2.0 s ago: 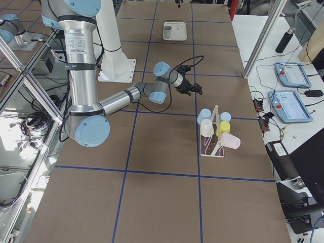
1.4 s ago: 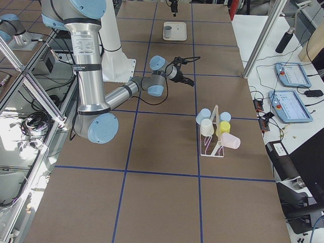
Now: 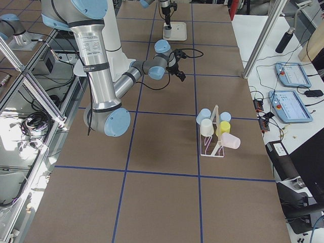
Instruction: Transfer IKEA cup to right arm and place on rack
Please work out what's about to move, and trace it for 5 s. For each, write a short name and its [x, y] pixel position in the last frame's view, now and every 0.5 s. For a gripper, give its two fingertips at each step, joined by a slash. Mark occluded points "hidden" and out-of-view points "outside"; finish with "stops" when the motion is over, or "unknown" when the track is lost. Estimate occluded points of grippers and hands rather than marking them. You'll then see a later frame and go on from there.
grey cup: [168, 31] [168, 31] [169, 30] [173, 26] [173, 28] [174, 32] [172, 36] [170, 40] [169, 44] [169, 46] [169, 47]
robot's left gripper: [169, 26]/[169, 28] [168, 27]/[168, 28] [169, 26]/[169, 26] [173, 21]/[173, 21] [178, 22]/[178, 22] [176, 28]/[176, 28] [172, 34]/[172, 34] [169, 39]/[169, 39] [169, 42]/[169, 42] stops
robot's right gripper: [173, 75]/[182, 80] [173, 75]/[182, 80] [171, 74]/[181, 80] [171, 70]/[180, 75] [169, 70]/[179, 74] [166, 67]/[176, 71] [165, 59]/[175, 63] [164, 55]/[175, 59] [162, 54]/[173, 57] stops

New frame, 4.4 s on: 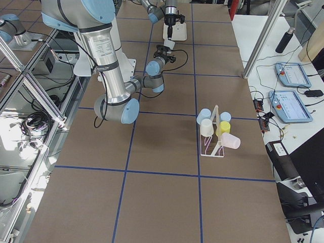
grey cup: [169, 46] [169, 47] [169, 48] [169, 48] [169, 48] [169, 48] [174, 55] [180, 63] [186, 72] [192, 82] [199, 93]
robot's left gripper: [169, 43]/[169, 43] [169, 44]/[169, 44] [168, 46]/[168, 45] [168, 46]/[168, 46] [168, 46]/[168, 46] [169, 44]/[169, 43] [174, 40]/[175, 39] [179, 29]/[178, 32] [184, 14]/[181, 19] [187, 7]/[183, 12] [186, 7]/[182, 12]
robot's right gripper: [162, 52]/[173, 55] [162, 52]/[173, 55] [162, 51]/[172, 54] [162, 51]/[172, 54] [163, 51]/[171, 54] [163, 52]/[171, 54] [166, 58]/[174, 60] [176, 71]/[184, 72] [183, 80]/[191, 79] [190, 82]/[200, 77] [202, 96]/[210, 87]

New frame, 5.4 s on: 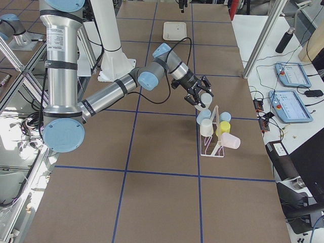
grey cup: [204, 101] [209, 117] [212, 128] [211, 130] [210, 132] [210, 134] [209, 136] [208, 136] [207, 136] stops
robot's right gripper: [206, 111]/[213, 101] [212, 126]/[218, 116] [214, 134]/[220, 125] [213, 135]/[219, 126] [212, 136]/[218, 127] [211, 139]/[217, 130] [211, 140]/[217, 131] [211, 140]/[216, 131] [210, 140]/[215, 131] stops

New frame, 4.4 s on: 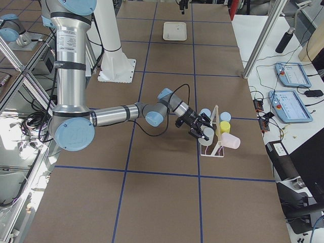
robot's left gripper: [186, 9]/[183, 14] [186, 9]/[183, 14] [186, 9]/[183, 14] [186, 9]/[183, 14] [186, 8]/[183, 14] [190, 2]/[186, 8] outside outside outside stops
robot's right gripper: [209, 140]/[214, 131] [208, 140]/[214, 130] [208, 134]/[215, 121] [213, 131]/[221, 117] [202, 144]/[219, 137] [179, 150]/[189, 162] [169, 151]/[169, 168] [167, 157]/[167, 175] stops

